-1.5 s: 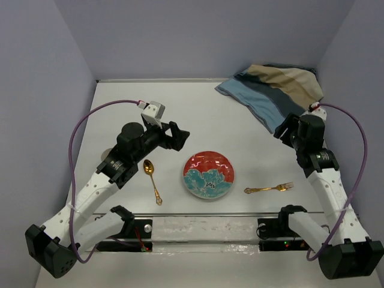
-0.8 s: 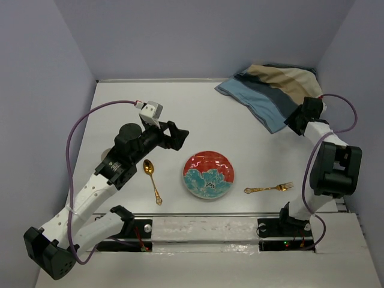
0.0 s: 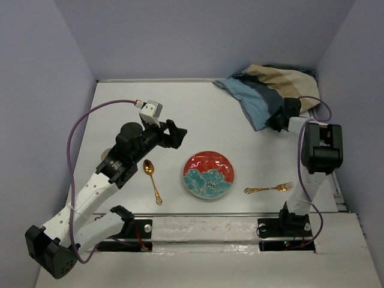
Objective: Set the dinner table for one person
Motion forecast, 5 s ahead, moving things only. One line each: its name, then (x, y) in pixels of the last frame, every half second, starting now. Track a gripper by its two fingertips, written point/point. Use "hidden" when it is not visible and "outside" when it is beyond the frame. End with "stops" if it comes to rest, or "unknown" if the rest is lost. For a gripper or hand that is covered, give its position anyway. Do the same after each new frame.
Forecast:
striped cloth placemat: (270, 94) (254, 100) (239, 107) (239, 107) (239, 107) (228, 115) (219, 119) (213, 110) stops
robot's left gripper: (169, 124)/(186, 130) (156, 122)/(172, 122) (170, 128)/(183, 124) (178, 131)/(190, 126) (186, 122)/(190, 119) (177, 123)/(177, 123) (168, 130)/(168, 130) (170, 127)/(170, 127) stops
robot's right gripper: (266, 123)/(266, 123) (200, 113)/(206, 116) (218, 117)/(226, 121) (243, 128)/(251, 130) (241, 140)/(250, 142) (241, 142)/(252, 145) (255, 154)/(263, 159) (242, 116)/(251, 121) (255, 143)/(266, 150) (265, 135)/(270, 141) (269, 135)/(270, 135)

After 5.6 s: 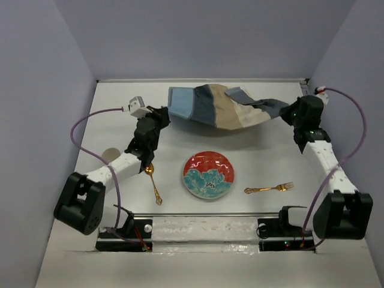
striped cloth placemat: (221, 107) (213, 110) (211, 102) (207, 81) (205, 104) (205, 117) (205, 123) stops
red and teal floral plate: (208, 175) (208, 175) (208, 175) (208, 175) (208, 175) (208, 175) (208, 175) (208, 175) (208, 175) (206, 176) (203, 165)
robot's left gripper: (165, 107)/(165, 107) (127, 66)/(127, 66) (141, 61)/(141, 61) (135, 53)/(135, 53) (150, 135)/(150, 135) (147, 141)/(147, 141) (145, 150)/(145, 150) (143, 148)/(149, 143) (150, 136)/(157, 133) (136, 118)/(148, 117) (127, 121)/(144, 121)
robot's right gripper: (285, 108)/(285, 108) (313, 67)/(313, 67) (286, 68)/(286, 68) (286, 56)/(286, 56) (257, 135)/(257, 135) (257, 150)/(257, 150) (259, 154)/(259, 154) (257, 149)/(265, 155) (230, 165)/(240, 169) (222, 171)/(222, 171) (221, 162)/(221, 162)

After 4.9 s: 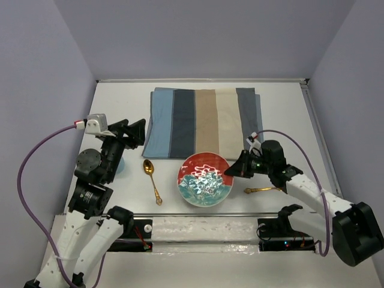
red and teal floral plate: (205, 179) (197, 120) (203, 117) (203, 121) stops
robot's left gripper: (128, 119)/(144, 119) (128, 125)/(145, 125) (129, 125)/(146, 125) (129, 125)/(147, 125) (129, 125)/(147, 125) (132, 125)/(150, 125) stops
robot's right gripper: (224, 172)/(224, 172) (219, 114)/(219, 114) (220, 116)/(220, 116) (217, 119)/(222, 124) (245, 98)/(247, 99) (257, 87)/(262, 89) (253, 89)/(259, 90) (253, 91)/(253, 91) (254, 90)/(254, 90) (257, 87)/(257, 87) (260, 81)/(260, 81)

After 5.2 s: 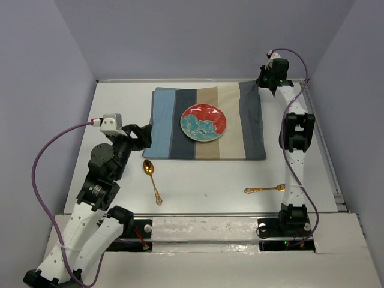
light blue mug: hidden hidden (112, 161) (112, 161) (112, 161) (114, 163) (139, 146) (228, 93) (246, 94) stops
robot's left gripper: (133, 125)/(151, 125) (133, 125)/(151, 124) (121, 124)/(139, 122) (91, 129)/(109, 123) (88, 133)/(106, 129) (88, 134)/(106, 130) (90, 134)/(108, 130) (99, 133)/(119, 133) (104, 131)/(124, 131) stops
robot's right gripper: (259, 81)/(259, 81) (254, 84)/(259, 84) (200, 82)/(209, 81) (124, 137)/(136, 132) (110, 152)/(123, 146) (120, 156)/(120, 156) (139, 143)/(139, 143) (255, 76)/(255, 76) (256, 92)/(256, 92) (259, 88)/(259, 88) (254, 86)/(262, 87)

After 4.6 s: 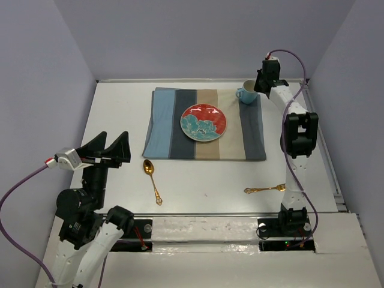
gold spoon: (152, 181) (152, 181) (152, 181) (152, 181) (152, 181) (155, 182) (195, 149) (232, 125) (238, 125) stops
robot's left gripper: (106, 130)/(126, 130) (106, 130)/(126, 130) (107, 130)/(127, 129) (105, 130)/(125, 128) (104, 131)/(125, 129) (104, 131)/(124, 129) (104, 131)/(124, 130) (106, 131)/(126, 131) (112, 129)/(132, 129) (166, 133)/(181, 138) (229, 170)/(243, 185)
robot's right gripper: (259, 87)/(259, 87) (253, 83)/(262, 85) (181, 137)/(191, 133) (157, 180)/(166, 173) (149, 181)/(155, 176) (152, 179)/(152, 179) (183, 151)/(183, 151) (234, 124)/(234, 124) (239, 123)/(239, 123) (243, 112)/(254, 113) (282, 112)/(294, 111)

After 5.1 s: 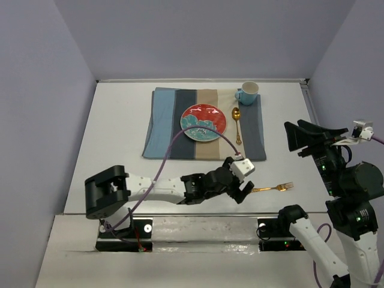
gold fork: (269, 188) (269, 188) (269, 188) hidden hidden (191, 137) (180, 126) (172, 121) stops
robot's left gripper: (238, 173)/(251, 189) (263, 180)/(270, 198) (268, 183)/(274, 199) (270, 189)/(270, 189) (249, 180)/(249, 180) (201, 141)/(201, 141) (176, 126)/(176, 126) (174, 114)/(174, 114) (165, 120)/(173, 120) (159, 103)/(178, 100) (139, 101)/(158, 103)
robot's right gripper: (286, 119)/(297, 118) (285, 127)/(296, 125) (283, 128)/(293, 126) (284, 128)/(294, 126) (288, 128)/(298, 127) (278, 131)/(288, 130) (265, 137)/(274, 136) (259, 140)/(267, 140) (257, 140)/(265, 140) (255, 137)/(271, 135) (275, 132)/(294, 130)

